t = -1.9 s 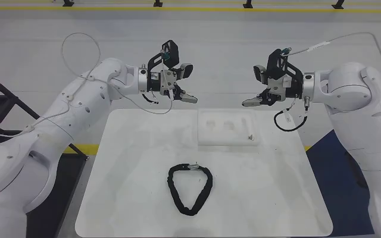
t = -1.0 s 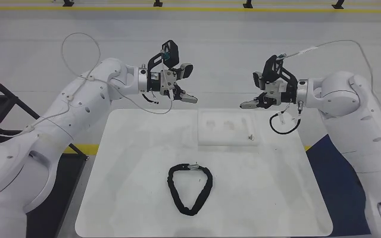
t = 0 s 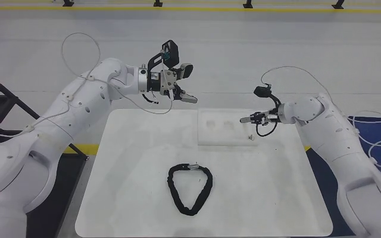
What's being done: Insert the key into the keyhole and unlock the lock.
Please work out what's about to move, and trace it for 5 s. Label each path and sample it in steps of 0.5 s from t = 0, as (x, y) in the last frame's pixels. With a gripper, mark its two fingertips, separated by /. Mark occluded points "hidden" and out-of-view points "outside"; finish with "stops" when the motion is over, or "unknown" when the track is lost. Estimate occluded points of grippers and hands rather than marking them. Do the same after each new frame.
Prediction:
small silver key: (251, 137) (251, 137) (251, 137) (251, 137) (251, 137) (251, 137) (248, 135) (241, 130) (234, 126) (232, 124) (236, 120)
robot's right gripper: (240, 121)/(259, 120) (236, 130)/(260, 133) (236, 130)/(259, 133) (233, 135)/(258, 136) (237, 137)/(255, 137) (245, 139)/(251, 139) (249, 139)/(250, 139) (247, 131)/(248, 131) (234, 127)/(235, 127) (232, 125)/(232, 125) (237, 121)/(237, 121)

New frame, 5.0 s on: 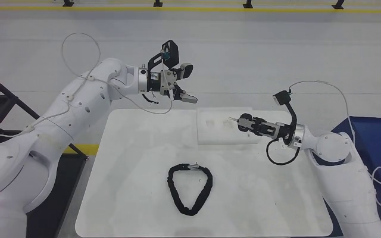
small silver key: (236, 120) (236, 120) (236, 120) (236, 120) (236, 120) (236, 120) (236, 120) (236, 120) (236, 120) (233, 128) (226, 142)
black chain lock: (190, 188) (190, 188) (190, 188) (190, 188) (190, 188) (190, 188) (190, 188) (190, 188) (190, 187) (193, 177) (197, 164)
robot's left gripper: (192, 68)/(197, 102) (191, 81)/(196, 113) (191, 111)/(194, 143) (194, 137)/(190, 169) (194, 137)/(190, 169) (194, 148)/(191, 180) (191, 150)/(188, 182) (193, 159)/(192, 175) (194, 166)/(194, 167) (198, 151)/(198, 152) (203, 142)/(203, 143)
robot's right gripper: (237, 121)/(237, 121) (237, 121)/(237, 121) (237, 121)/(237, 121) (237, 121)/(237, 121) (237, 121)/(237, 121) (237, 121)/(237, 121) (237, 121)/(237, 121) (237, 121)/(237, 121) (237, 121)/(237, 121) (236, 122)/(236, 122) (224, 146)/(224, 146)

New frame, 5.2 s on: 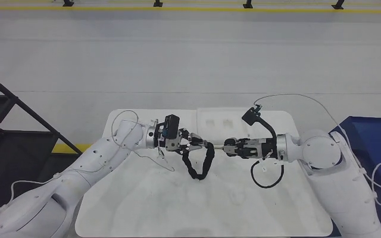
black chain lock: (199, 159) (199, 157) (201, 152) (203, 150) (203, 149) (203, 151) stops
robot's left gripper: (203, 143)/(203, 144) (203, 143)/(203, 144) (206, 139)/(206, 140) (210, 138)/(209, 139) (211, 141)/(211, 142) (211, 142)/(210, 143) (210, 141)/(210, 143) (207, 142)/(207, 144) stops

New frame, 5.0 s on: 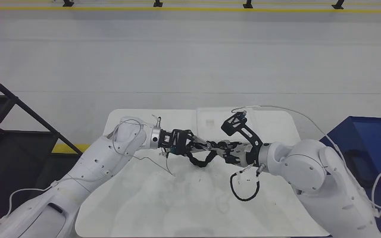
small silver key: (216, 149) (216, 148) (216, 148) (215, 147) (214, 147) (214, 148) (214, 148) (216, 141) (216, 132) (221, 134) (222, 135)
robot's left gripper: (207, 145)/(207, 146) (208, 144)/(208, 146) (206, 142)/(206, 143) (205, 143)/(205, 144) (206, 143)/(206, 144) (206, 142)/(206, 144) (208, 144)/(208, 145) (205, 140)/(205, 141) (204, 130)/(204, 132) (208, 133)/(209, 134) (211, 136)/(211, 137)
robot's right gripper: (216, 151)/(216, 151) (214, 150)/(215, 149) (213, 148)/(214, 148) (212, 149)/(212, 148) (210, 149)/(210, 149) (209, 150)/(210, 149) (210, 150)/(211, 150) (207, 154)/(224, 138) (209, 164)/(228, 131) (204, 167)/(224, 133) (203, 168)/(223, 135)

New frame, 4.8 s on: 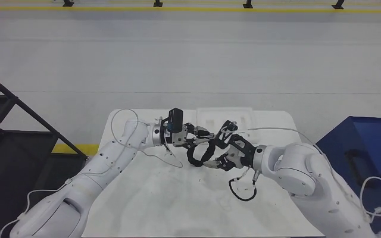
small silver key: (223, 136) (220, 134) (213, 131) (216, 136) (221, 140) (224, 143) (224, 143) (226, 142) (222, 155) (219, 167) (219, 174)
black chain lock: (201, 150) (201, 149) (196, 149) (196, 151) (199, 153) (200, 154) (200, 154) (202, 155) (204, 165) (207, 174) (208, 178)
robot's left gripper: (210, 134)/(210, 136) (209, 134)/(209, 135) (202, 131)/(202, 132) (205, 134)/(205, 136) (211, 139)/(211, 141) (212, 141)/(212, 142) (212, 142)/(212, 143) (213, 145)/(213, 146) (212, 144)/(212, 146) (207, 160)/(207, 161) (212, 171)/(210, 183)
robot's right gripper: (203, 168)/(223, 134) (205, 165)/(226, 132) (213, 161)/(234, 129) (223, 165)/(235, 126) (229, 167)/(234, 126) (223, 153)/(225, 138) (222, 146)/(223, 141) (222, 142)/(224, 137) (220, 144)/(224, 137) (224, 156)/(241, 123) (226, 158)/(242, 126)

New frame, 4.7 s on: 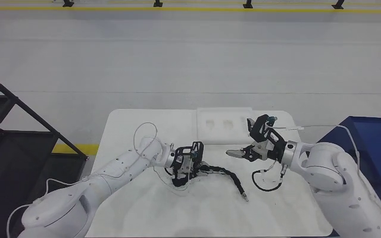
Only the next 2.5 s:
small silver key: (218, 172) (221, 176) (223, 179) stops
robot's left gripper: (209, 171)/(209, 172) (212, 154)/(210, 179) (201, 99)/(202, 133) (199, 77)/(204, 110) stops
robot's right gripper: (226, 156)/(244, 124) (227, 157)/(242, 125) (234, 131)/(243, 100) (240, 105)/(248, 71) stops

